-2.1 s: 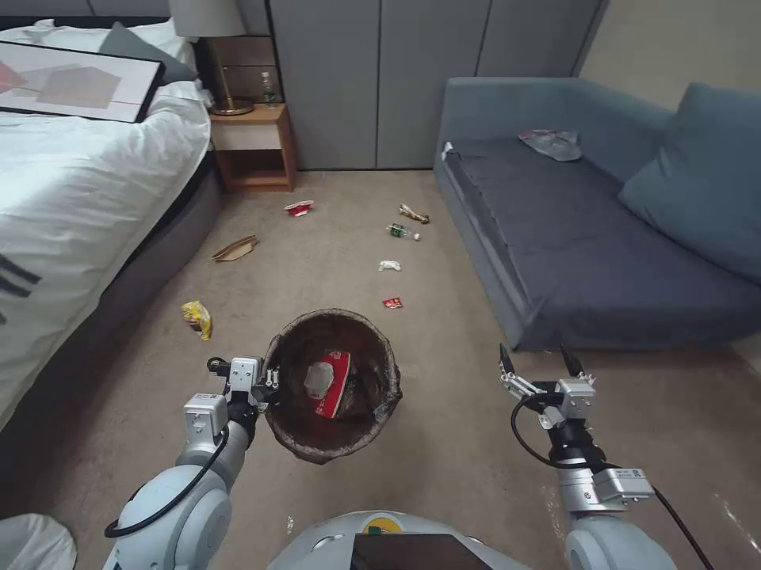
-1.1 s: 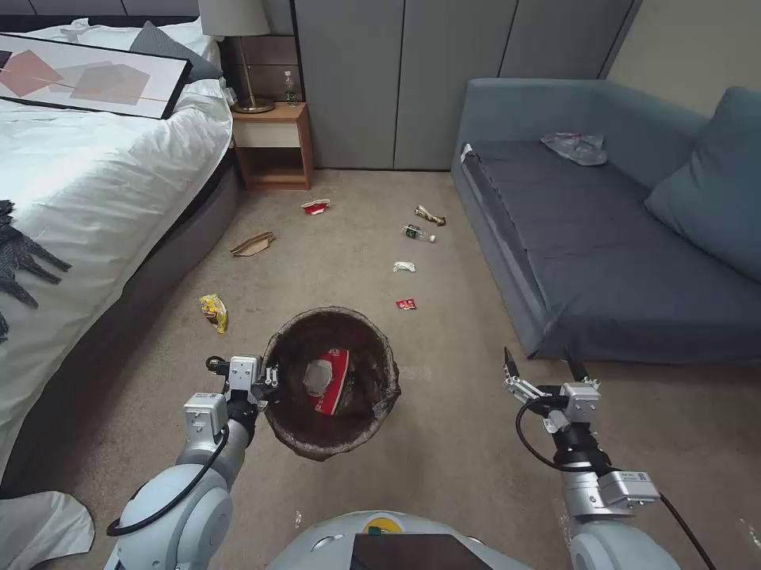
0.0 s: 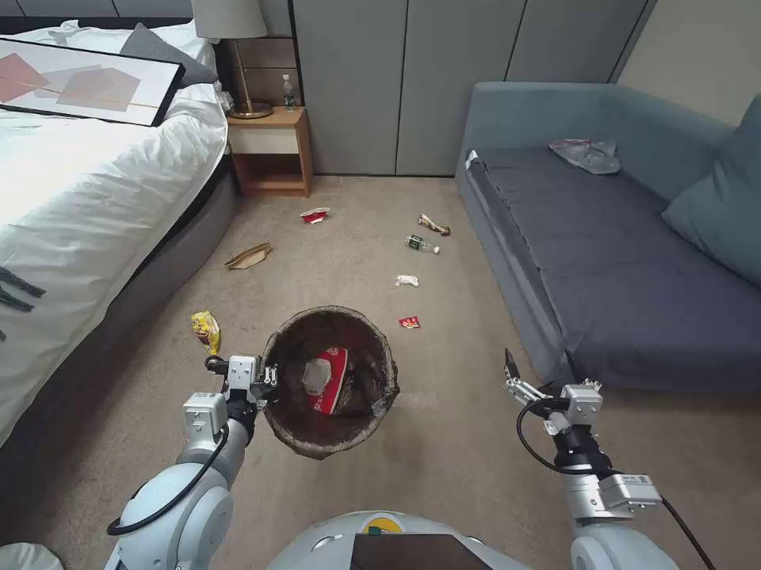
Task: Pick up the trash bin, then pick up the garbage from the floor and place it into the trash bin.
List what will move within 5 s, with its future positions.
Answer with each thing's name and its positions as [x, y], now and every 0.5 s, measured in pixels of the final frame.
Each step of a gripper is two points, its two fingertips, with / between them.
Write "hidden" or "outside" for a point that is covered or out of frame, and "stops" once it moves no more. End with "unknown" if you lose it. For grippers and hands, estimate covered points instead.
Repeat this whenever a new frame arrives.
small red snack wrapper: [409, 322] [410, 336] [412, 350] [415, 366] [417, 381] [420, 393] stops
crumpled white tissue: [407, 280] [408, 290] [409, 301] [412, 312] [414, 324] [416, 332] stops
robot's right gripper: [565, 353]/[508, 352] [564, 353]/[507, 352] [562, 354]/[506, 352] [561, 353]/[505, 352] [562, 355]/[506, 353] [561, 354]/[505, 353] [545, 339]/[493, 341] [496, 340]/[455, 347] [477, 362]/[442, 372] [475, 372]/[442, 381] [458, 376]/[427, 386]

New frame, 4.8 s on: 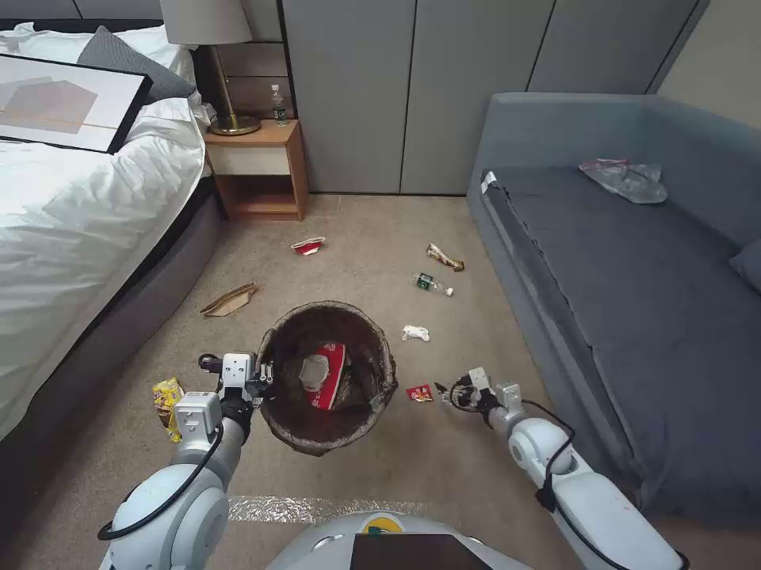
robot's right gripper: [467, 375]/[435, 385] [446, 375]/[416, 387] [430, 377]/[401, 389] [430, 387]/[400, 396] [432, 390]/[402, 398] [434, 393]/[404, 401] [435, 393]/[405, 402] [436, 396]/[406, 405] [433, 398]/[408, 406] [427, 400]/[409, 405] [422, 401]/[413, 404]

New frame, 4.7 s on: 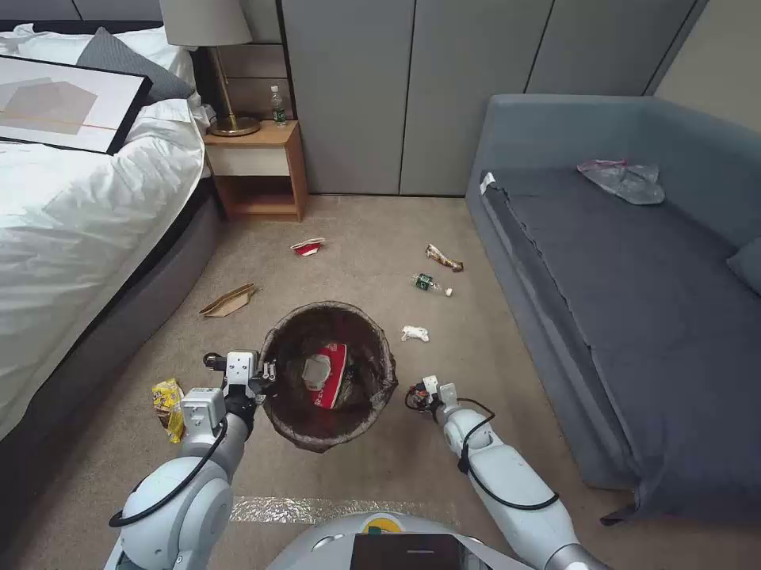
small red snack wrapper: [421, 393] hidden hidden hidden [459, 311] [425, 325] [383, 342] [340, 359] [333, 376] [335, 394] [336, 412]
robot's right gripper: [425, 401]/[411, 405] [419, 402]/[416, 403] [419, 403]/[418, 403] [446, 367]/[446, 367] [463, 319]/[463, 319] [412, 298]/[412, 299] [371, 326]/[371, 326] [336, 364]/[336, 365] [329, 367]/[323, 376] [337, 351]/[315, 388] [344, 336]/[313, 384]

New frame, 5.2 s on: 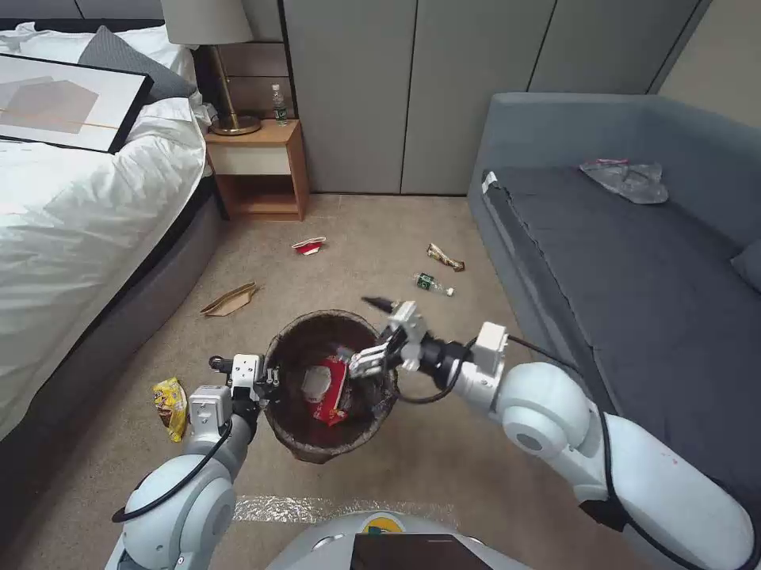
crumpled white tissue: [416, 332] [416, 332] [416, 332] [417, 339] [418, 346] [420, 359] [423, 382] [426, 404] [427, 414] stops
robot's right gripper: [355, 312]/[321, 355] [445, 269]/[402, 291] [512, 298]/[463, 308] [539, 338]/[484, 342] [540, 341]/[484, 345] [541, 342]/[485, 345] [540, 343]/[485, 346] [538, 342]/[483, 345] [533, 344]/[480, 348] [510, 349]/[465, 355] [475, 380]/[437, 390]

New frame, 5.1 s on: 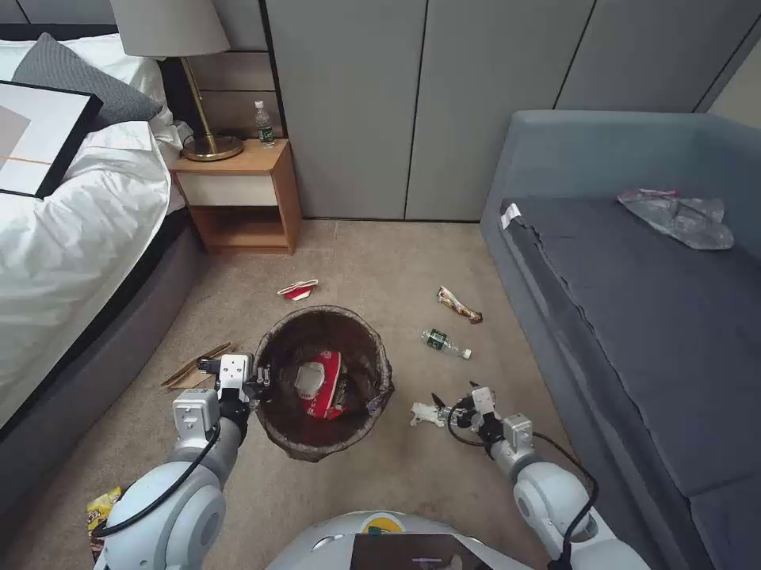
crumpled white tissue: [427, 414] [427, 414] [427, 414] [427, 414] [427, 414] [427, 414] [427, 414] [427, 414] [426, 411] [426, 411] [445, 387]
robot's right gripper: [471, 384]/[434, 394] [457, 394]/[422, 407] [443, 404]/[410, 417] [442, 412]/[410, 424] [439, 405]/[408, 416] [439, 407]/[408, 418] [439, 409]/[408, 420] [439, 412]/[409, 423] [432, 412]/[414, 419] [422, 417]/[422, 417] [431, 404]/[431, 404]

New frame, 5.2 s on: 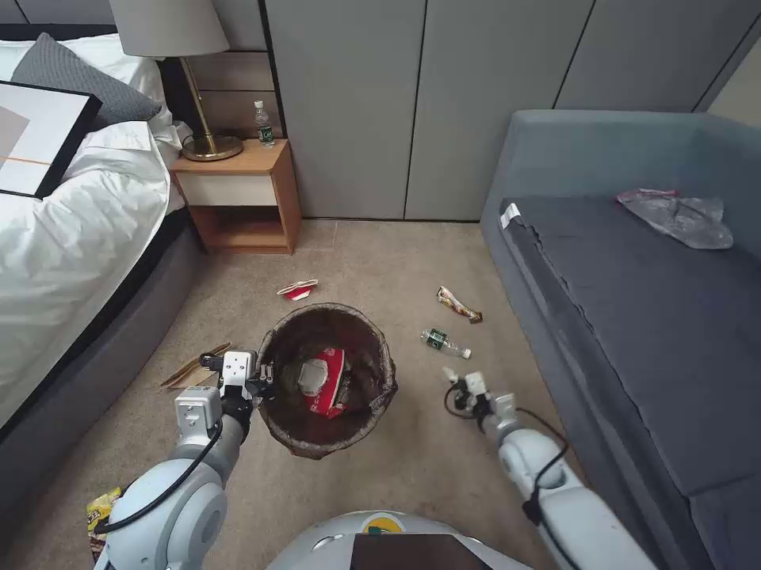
crumpled white tissue: [453, 378] [454, 310] [413, 299] [372, 317] [349, 349] [334, 378] [328, 420] [326, 416] [324, 411] stops
robot's right gripper: [450, 379]/[449, 379] [457, 308]/[457, 308] [407, 294]/[407, 294] [370, 323]/[370, 323] [346, 361]/[346, 361] [337, 367]/[334, 373] [344, 354]/[325, 390] [351, 343]/[322, 393] [388, 287]/[352, 325] [460, 263]/[416, 282] [529, 309]/[479, 316]

